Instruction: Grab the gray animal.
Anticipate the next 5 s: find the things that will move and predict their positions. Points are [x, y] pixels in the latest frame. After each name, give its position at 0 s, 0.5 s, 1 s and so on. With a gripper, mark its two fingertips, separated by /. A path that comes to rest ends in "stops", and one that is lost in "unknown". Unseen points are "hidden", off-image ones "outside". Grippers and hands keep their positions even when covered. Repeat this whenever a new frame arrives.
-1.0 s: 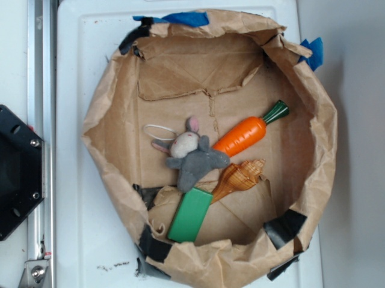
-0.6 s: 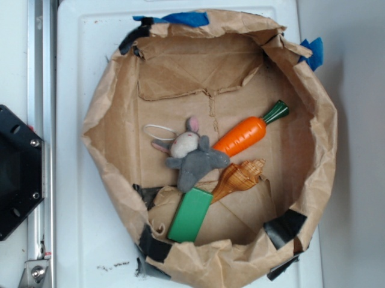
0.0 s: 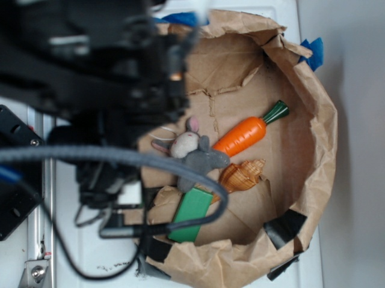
gray plush bunny: [192, 157] [192, 157] [192, 157] [192, 157] [192, 157] [198, 159] [201, 162] [198, 163] [197, 164] [200, 165] [201, 159]
orange toy carrot: [246, 133] [246, 133] [246, 133] [246, 133] [246, 133] [249, 134] [251, 135] [250, 134] [250, 133] [256, 137] [258, 139]
green block: [190, 216] [190, 216] [190, 216] [190, 216] [190, 216] [192, 222] [194, 227] stops
robot's right gripper: [119, 84]/[122, 174] [198, 107]/[166, 186] [225, 96]/[194, 164] [217, 91]/[185, 146] [222, 106]/[192, 154] [235, 124]/[207, 170] [223, 136]/[191, 180] [218, 134]/[182, 180] [216, 137]/[183, 180] [215, 147]/[183, 187] [216, 154]/[190, 185]

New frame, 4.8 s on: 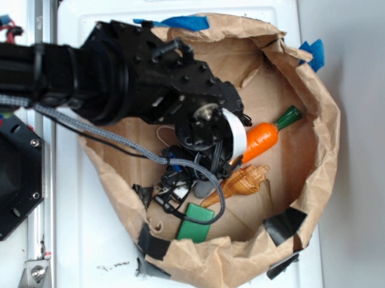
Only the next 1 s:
gray plush bunny: [202, 165] [199, 150] [197, 135]
orange toy carrot: [260, 139] [256, 138] [251, 137]
robot's right gripper: [217, 152]/[187, 186] [212, 151]/[187, 183] [213, 116]/[202, 163]

